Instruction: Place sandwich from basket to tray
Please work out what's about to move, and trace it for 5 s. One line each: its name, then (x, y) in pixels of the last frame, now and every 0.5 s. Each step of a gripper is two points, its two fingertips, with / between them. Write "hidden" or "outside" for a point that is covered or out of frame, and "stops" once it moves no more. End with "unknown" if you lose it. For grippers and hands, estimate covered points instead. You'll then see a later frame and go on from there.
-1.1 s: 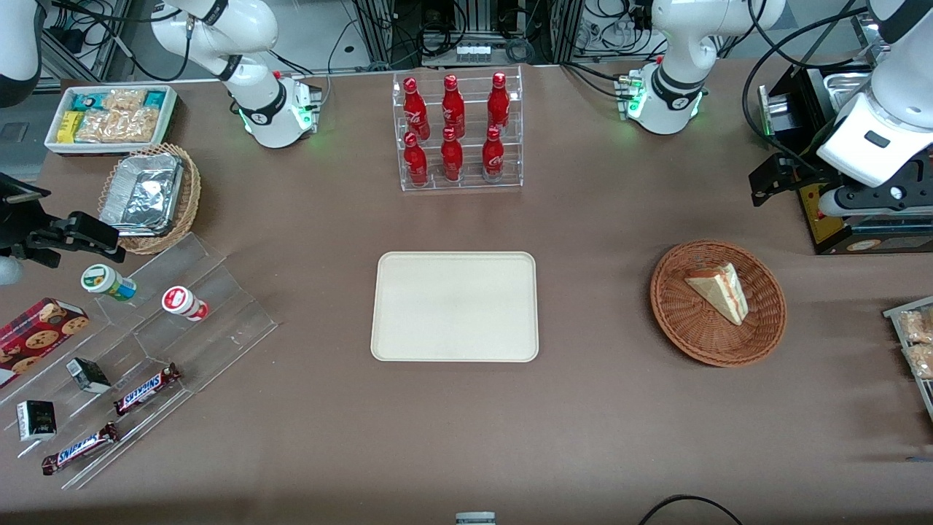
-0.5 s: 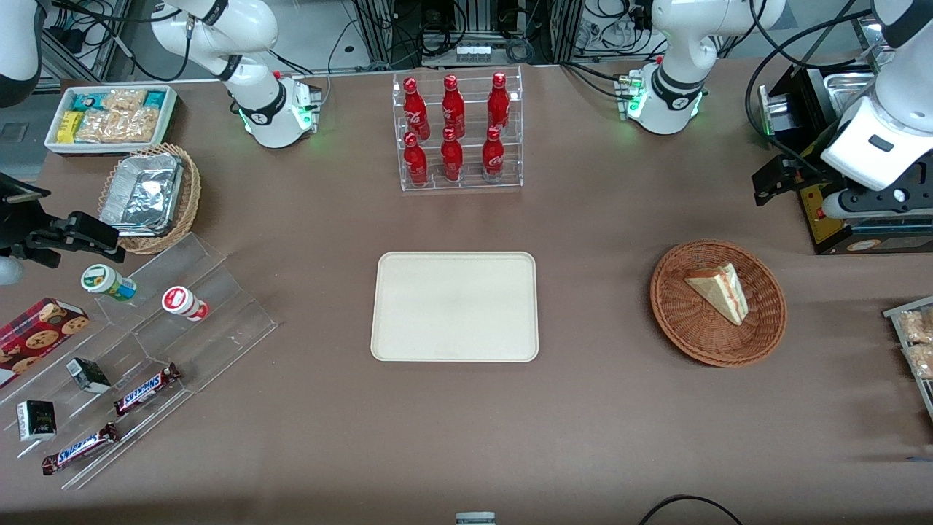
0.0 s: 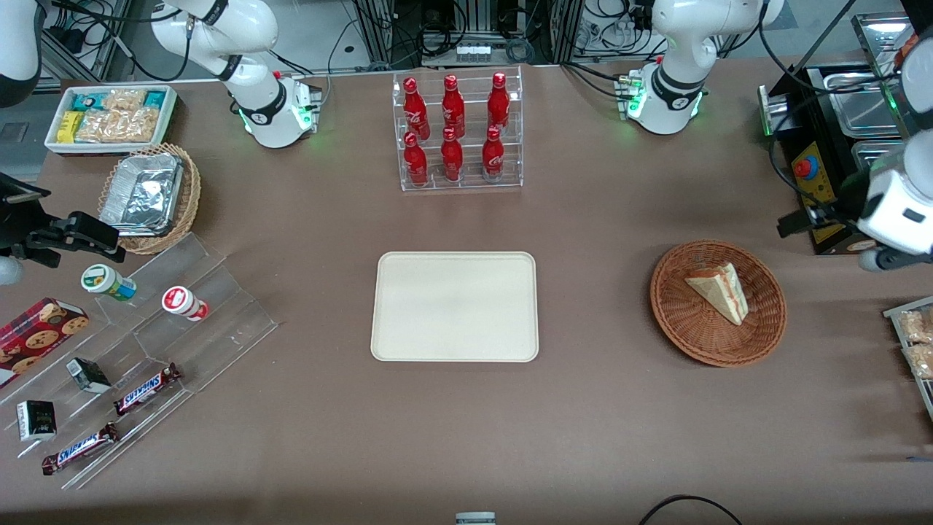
triangular sandwich: (720, 292) (720, 292) (720, 292) (720, 292) (720, 292) (720, 292) (711, 292) (642, 301) (560, 309) hidden hidden
gripper: (782, 231)/(835, 217) (776, 264)/(816, 239) (738, 288)/(763, 260) (730, 301)/(749, 271) (718, 304)/(736, 275) (712, 295)/(725, 279) (707, 291)/(722, 281) (636, 297)/(653, 293) (535, 297)/(551, 297) (503, 311)/(519, 310) (489, 306)/(506, 306)

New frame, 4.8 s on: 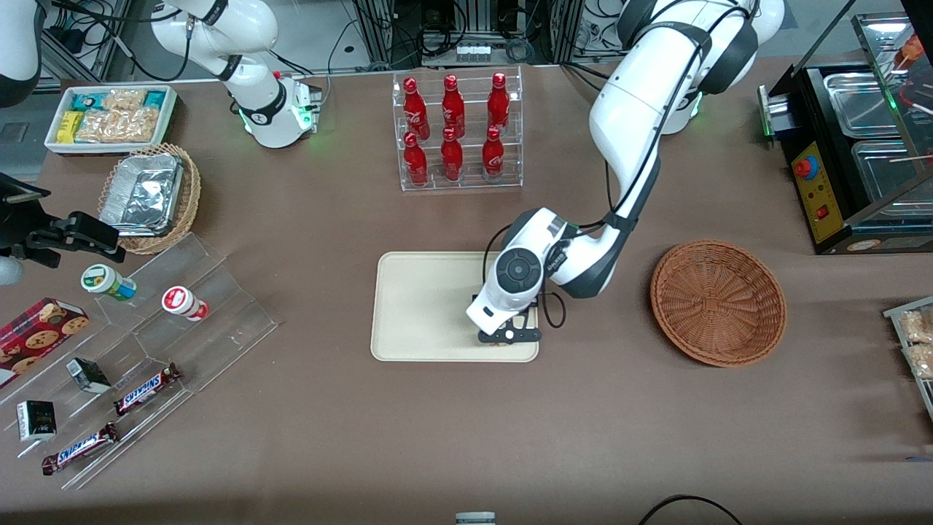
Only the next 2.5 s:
gripper: (493, 309)/(510, 309) (483, 307)/(514, 306) (552, 322)/(597, 311) (657, 301)/(703, 285) (735, 224)/(790, 215) (763, 176)/(824, 170)

